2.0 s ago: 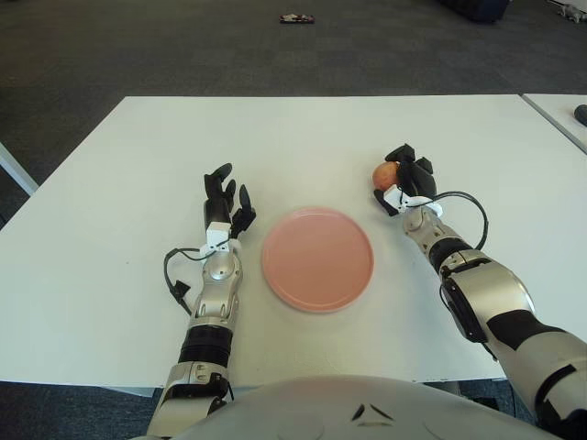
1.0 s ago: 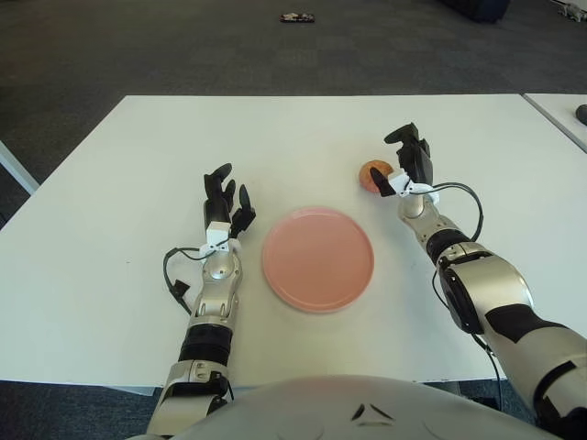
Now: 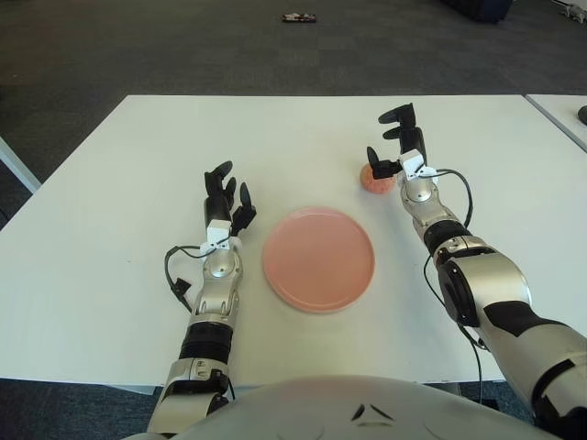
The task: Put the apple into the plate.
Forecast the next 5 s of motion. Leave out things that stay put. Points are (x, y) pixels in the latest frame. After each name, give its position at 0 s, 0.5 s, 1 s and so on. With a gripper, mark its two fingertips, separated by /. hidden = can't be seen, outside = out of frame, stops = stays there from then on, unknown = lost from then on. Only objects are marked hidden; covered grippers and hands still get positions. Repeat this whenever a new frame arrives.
right gripper: (369, 148)/(380, 120) (362, 154)/(376, 122) (358, 161)/(379, 116) (356, 167)/(382, 112) (356, 173)/(379, 118) (356, 182)/(375, 128) (356, 193)/(369, 141) (358, 194)/(369, 144) (361, 192)/(374, 144) (366, 190)/(382, 144) (369, 190)/(386, 144)

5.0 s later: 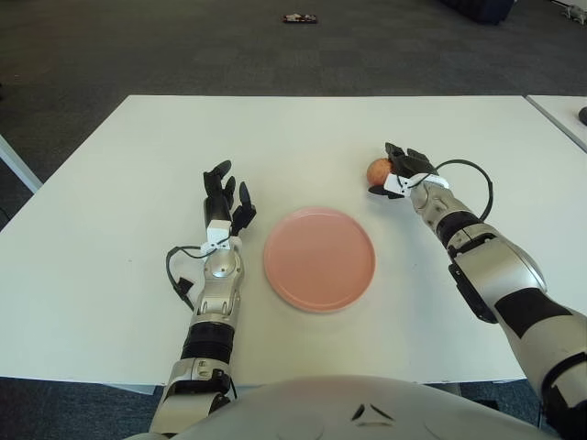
red apple: (382, 173) (384, 173) (382, 174) (374, 176) (375, 177) (378, 178) (382, 178) (384, 176) (388, 170) (388, 151) (386, 127)
right gripper: (369, 190)/(386, 144) (375, 198)/(391, 156) (370, 195)/(391, 159) (362, 191)/(375, 159) (363, 189)/(377, 161) (367, 187)/(382, 161) (370, 186)/(386, 161) (371, 184)/(388, 160) (376, 176)/(394, 155) (380, 154)/(397, 137) (381, 129)/(390, 111)

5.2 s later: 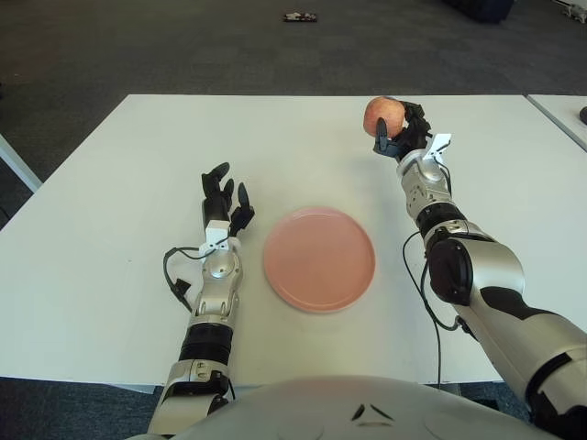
red apple: (384, 117) (389, 104) (378, 121) (372, 136) (359, 170) (333, 228) (334, 225) stops
right gripper: (381, 119)/(387, 99) (388, 105)/(394, 87) (380, 126)/(379, 99) (376, 143)/(370, 112) (368, 174)/(359, 142) (352, 227)/(339, 195) (349, 239)/(334, 204) (352, 227)/(341, 193) (356, 214)/(348, 181) (360, 200)/(354, 167) (365, 183)/(359, 155)

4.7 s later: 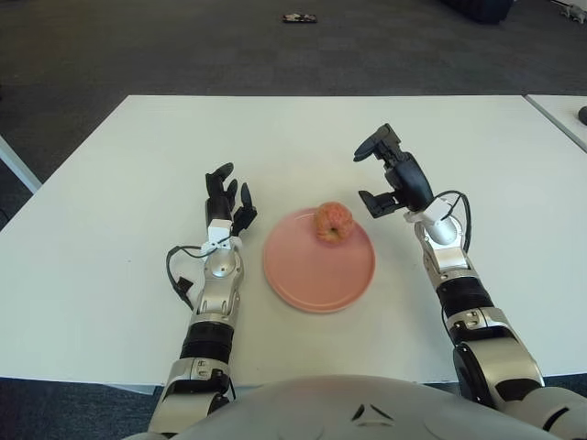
right gripper: (360, 192)/(355, 159) (369, 178)/(361, 151) (395, 112)/(417, 94) (415, 130)/(418, 120) (413, 134)/(417, 126) (402, 144)/(408, 140) stops

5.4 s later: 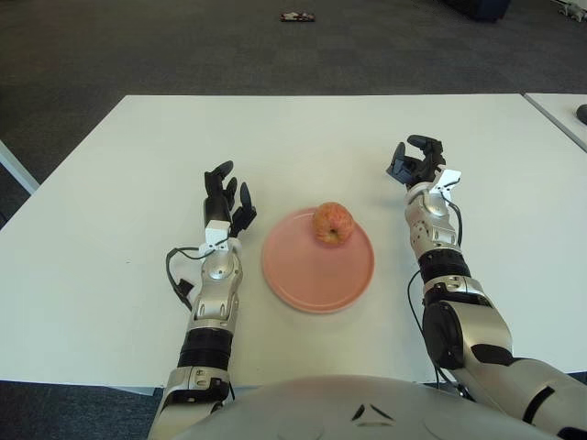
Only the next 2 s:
right gripper: (402, 143)/(408, 139) (394, 170)/(401, 159) (389, 191)/(395, 175) stops

